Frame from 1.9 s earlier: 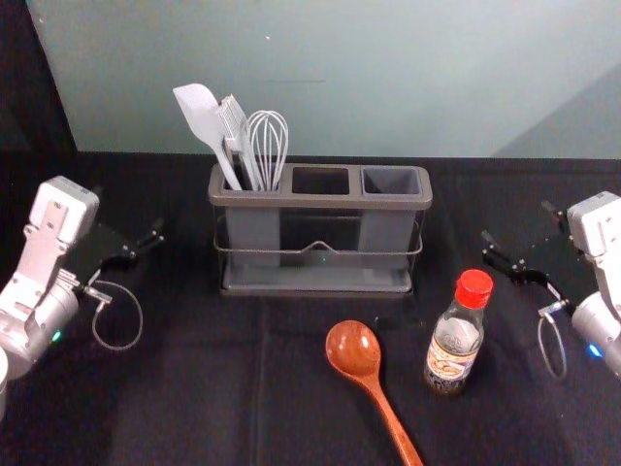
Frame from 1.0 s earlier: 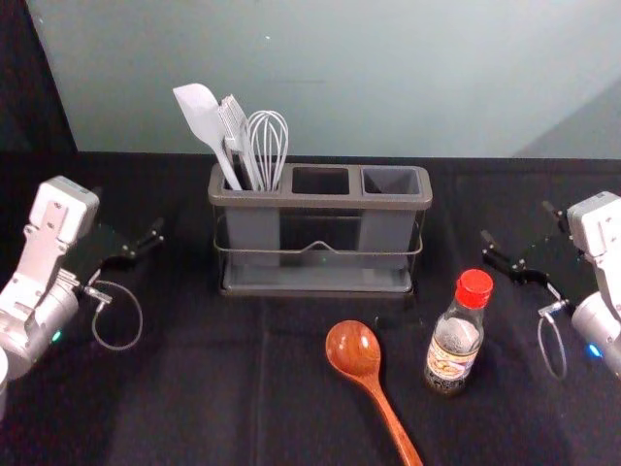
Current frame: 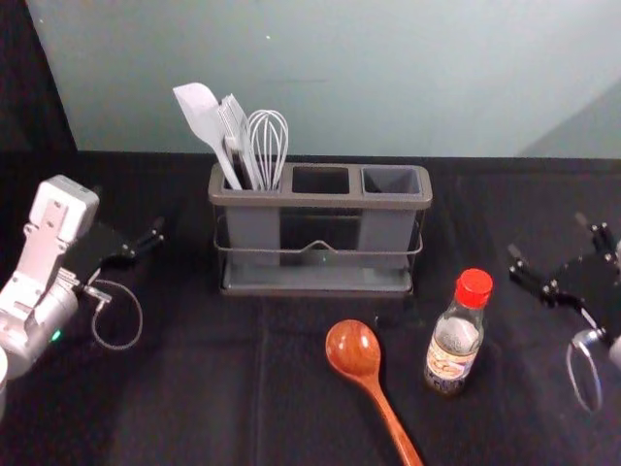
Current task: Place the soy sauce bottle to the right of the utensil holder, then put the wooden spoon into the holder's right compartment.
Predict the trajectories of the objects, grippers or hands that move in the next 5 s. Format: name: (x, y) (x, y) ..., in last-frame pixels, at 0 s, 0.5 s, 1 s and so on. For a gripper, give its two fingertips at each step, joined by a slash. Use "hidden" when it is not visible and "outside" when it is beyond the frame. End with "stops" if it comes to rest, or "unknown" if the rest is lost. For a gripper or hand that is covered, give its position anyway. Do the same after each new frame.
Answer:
soy sauce bottle with red cap: (456, 335) (456, 335) (456, 335) (456, 335) (456, 335) (456, 335) (456, 335) (456, 335) (463, 320) (472, 302) (481, 284)
robot's right gripper: (513, 253)/(574, 222) (530, 284)/(594, 245) (525, 282)/(588, 244) (461, 286)/(516, 246) (431, 309)/(482, 264) (428, 300)/(478, 258) (431, 299)/(481, 259) (432, 299)/(482, 259) (438, 292)/(477, 261) (447, 284)/(467, 269) (469, 241)/(489, 226)

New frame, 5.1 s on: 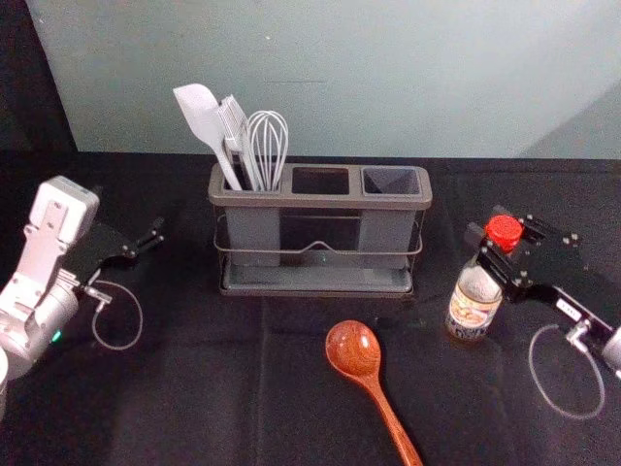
soy sauce bottle with red cap: (482, 281) (475, 258) (468, 236) (461, 226) (456, 222) (450, 224) (446, 228) stops
robot's right gripper: (472, 231)/(491, 216) (469, 203)/(489, 190) (458, 186)/(478, 175) (452, 177)/(471, 167) (447, 172)/(467, 162) (441, 175)/(460, 165) (433, 173)/(468, 156) (437, 161)/(491, 133) (438, 183)/(493, 149) (415, 255)/(468, 213) (372, 321)/(423, 276)

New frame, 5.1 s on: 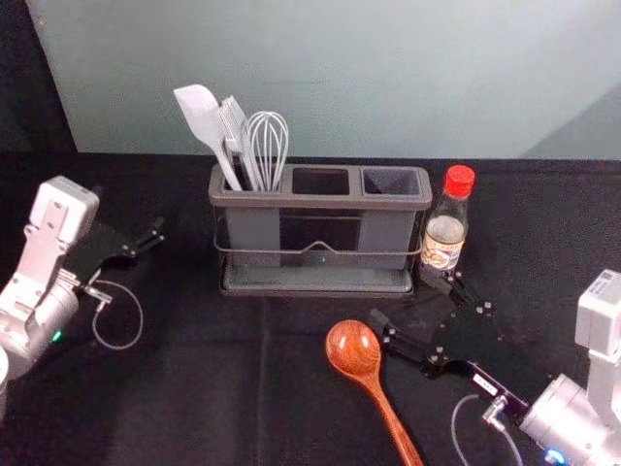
robot's right gripper: (373, 320)/(424, 275) (376, 318)/(427, 273) (372, 368)/(418, 328) (377, 414)/(422, 372) (356, 389)/(401, 347) (340, 371)/(386, 332) (336, 369)/(382, 330) (330, 369)/(375, 329) (325, 371)/(371, 332) (324, 372)/(369, 333) (327, 370)/(367, 336)

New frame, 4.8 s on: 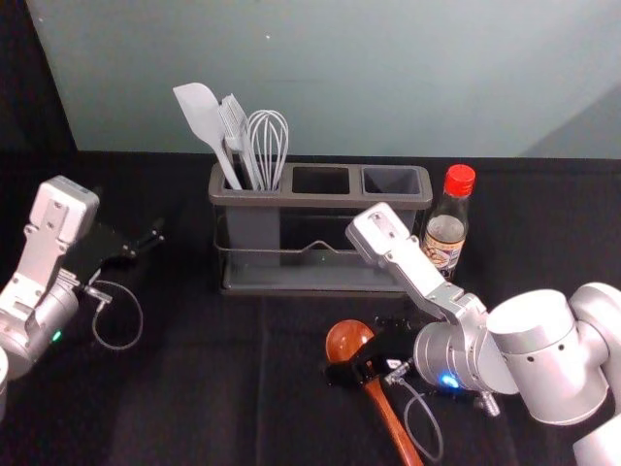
wooden spoon: (373, 386) (378, 383) (401, 375) (430, 346) (444, 315) (449, 289) (464, 223) (471, 152) (449, 89) (415, 53) (400, 58)
robot's right gripper: (325, 372)/(370, 334) (330, 367)/(369, 335) (351, 353)/(390, 318) (384, 300)/(428, 264) (398, 292)/(443, 257) (397, 290)/(443, 255) (424, 175)/(481, 138) (456, 104)/(523, 65) (411, 48)/(474, 7) (379, 9)/outside (364, 23)/outside

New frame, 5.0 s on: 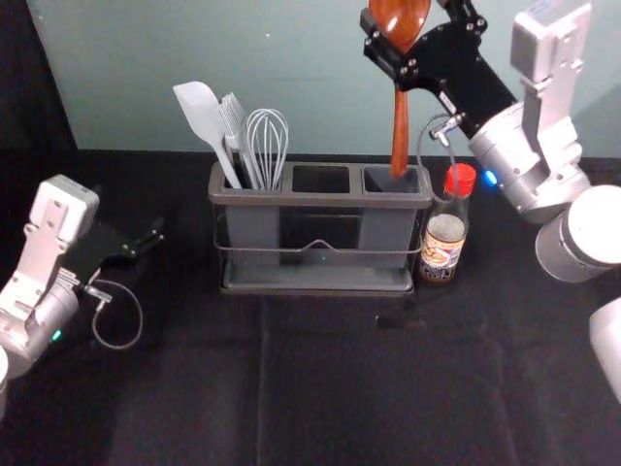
wooden spoon: (400, 58) (391, 100) (385, 136) (382, 158) (380, 171) (381, 181) (376, 181) stops
robot's right gripper: (364, 23)/outside (355, 59)/(409, 26) (352, 102)/(404, 71) (348, 123)/(398, 91) (349, 140)/(399, 107) (351, 145)/(410, 108) (375, 124)/(442, 89) (447, 175)/(521, 144) (529, 213)/(603, 188) (512, 232)/(576, 206) (478, 196)/(536, 170)

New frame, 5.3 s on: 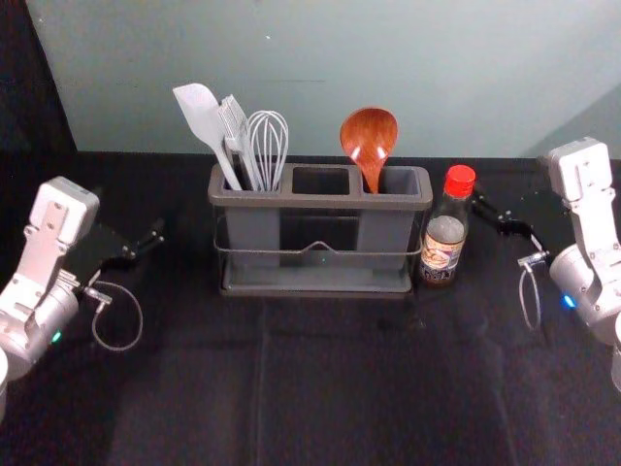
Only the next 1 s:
robot's right gripper: (478, 189)/(536, 164) (489, 192)/(548, 167) (488, 192)/(547, 167)

